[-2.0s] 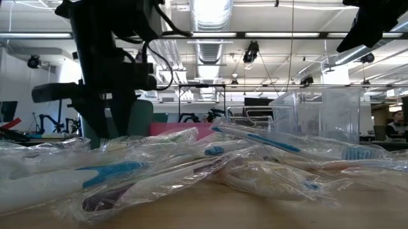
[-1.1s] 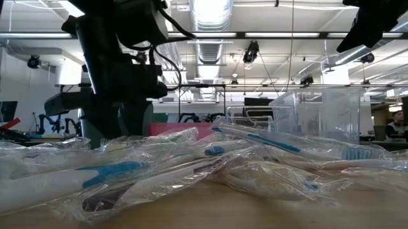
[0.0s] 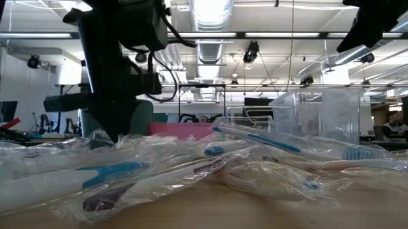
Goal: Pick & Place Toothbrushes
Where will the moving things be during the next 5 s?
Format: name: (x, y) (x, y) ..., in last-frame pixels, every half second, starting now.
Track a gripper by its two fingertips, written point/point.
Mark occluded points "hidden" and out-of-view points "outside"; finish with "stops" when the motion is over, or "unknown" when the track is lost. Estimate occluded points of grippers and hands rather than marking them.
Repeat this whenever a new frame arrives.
wrapped pale toothbrush: (145, 142) (160, 93) (164, 65) (166, 43) (142, 46) (131, 55) (129, 69) (133, 85) (132, 102) hidden hidden
wrapped yellow toothbrush: (131, 148) (136, 126) (147, 131) (159, 142) stops
robot's left gripper: (121, 139)/(117, 140) (138, 83)/(134, 84) (161, 42)/(158, 44) (151, 31)/(148, 33) (130, 26)/(127, 28) (126, 50)/(123, 50) (125, 65)/(122, 66) (128, 84)/(125, 84) (129, 101)/(126, 101) (126, 117)/(124, 116) (128, 123)/(125, 123)

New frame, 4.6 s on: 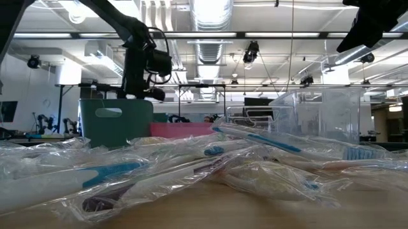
robot's left gripper: (126, 120)/(123, 120) (128, 124)/(125, 123) (131, 123)/(125, 123) (131, 121)/(125, 120) (140, 97)/(134, 98) (149, 82)/(142, 84) (153, 71)/(146, 73) (147, 63)/(143, 62) (179, 55)/(178, 53) (175, 49)/(174, 46) (148, 3)/outside
robot's right gripper: (338, 52)/(338, 52) (338, 52)/(338, 52) (338, 52)/(338, 52) (338, 52)/(338, 52) (338, 52)/(338, 52) (338, 52)/(338, 52) (338, 52)/(338, 52) (335, 48)/(335, 48) (300, 4)/(300, 4) (271, 3)/(271, 3) (267, 36)/(267, 36)

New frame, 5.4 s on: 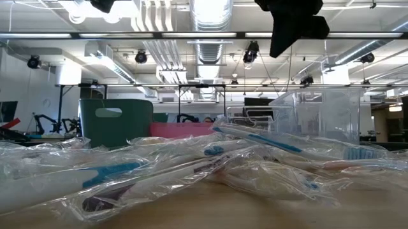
wrapped yellow toothbrush: (159, 142) (159, 142) (159, 142) (159, 142) (159, 142) (155, 142) (146, 142) (136, 141) stops
wrapped green toothbrush: hidden hidden hidden hidden hidden hidden hidden hidden (287, 99) (282, 80) (275, 47)
robot's right gripper: (275, 56)/(275, 56) (300, 71)/(300, 71) (298, 80)/(298, 80) (291, 104)/(299, 106) (295, 142)/(309, 140) (305, 164)/(316, 160) (311, 161)/(313, 160) (311, 160)/(314, 159) (306, 125)/(309, 125) (296, 67)/(298, 67) (283, 50)/(284, 51)

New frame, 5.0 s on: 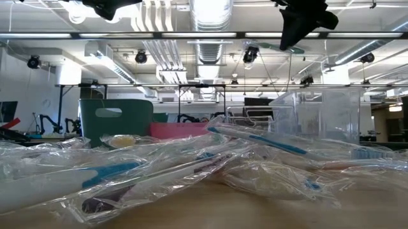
wrapped green toothbrush: (275, 47) (294, 60) (305, 66) (310, 75) (313, 87) (315, 99) (317, 107) (314, 103) (311, 99) (311, 105) (321, 117)
robot's right gripper: (283, 50)/(284, 51) (306, 62)/(307, 62) (314, 68)/(315, 68) (317, 78)/(318, 77) (321, 89)/(322, 89) (325, 101)/(325, 100) (324, 110)/(325, 110) (317, 104)/(318, 103) (317, 100)/(318, 100) (316, 106)/(316, 106) (326, 117)/(327, 116)

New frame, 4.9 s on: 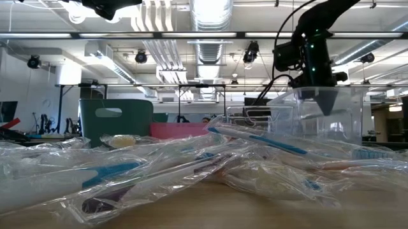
wrapped green toothbrush: (321, 116) (321, 122) (321, 127) hidden hidden hidden hidden hidden hidden hidden hidden
robot's right gripper: (327, 116)/(328, 115) (326, 118)/(328, 117) (325, 119)/(329, 117) (310, 105)/(315, 102) (290, 81)/(294, 82) (274, 51)/(275, 52) (273, 15)/(273, 15) outside outside (341, 25)/(341, 25) (364, 73)/(364, 73)

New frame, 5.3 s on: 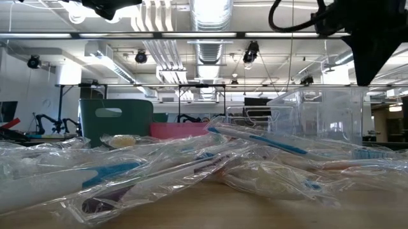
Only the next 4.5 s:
wrapped orange toothbrush: hidden hidden hidden hidden hidden hidden (358, 141) (318, 102) (275, 69) (259, 76)
robot's right gripper: (363, 86)/(364, 86) (349, 115)/(355, 115) (336, 127)/(344, 127) (333, 143)/(339, 143) (328, 146)/(335, 147) (335, 164)/(341, 163) (341, 155)/(341, 155) (289, 98)/(290, 98) (251, 61)/(252, 62) (248, 78)/(249, 78)

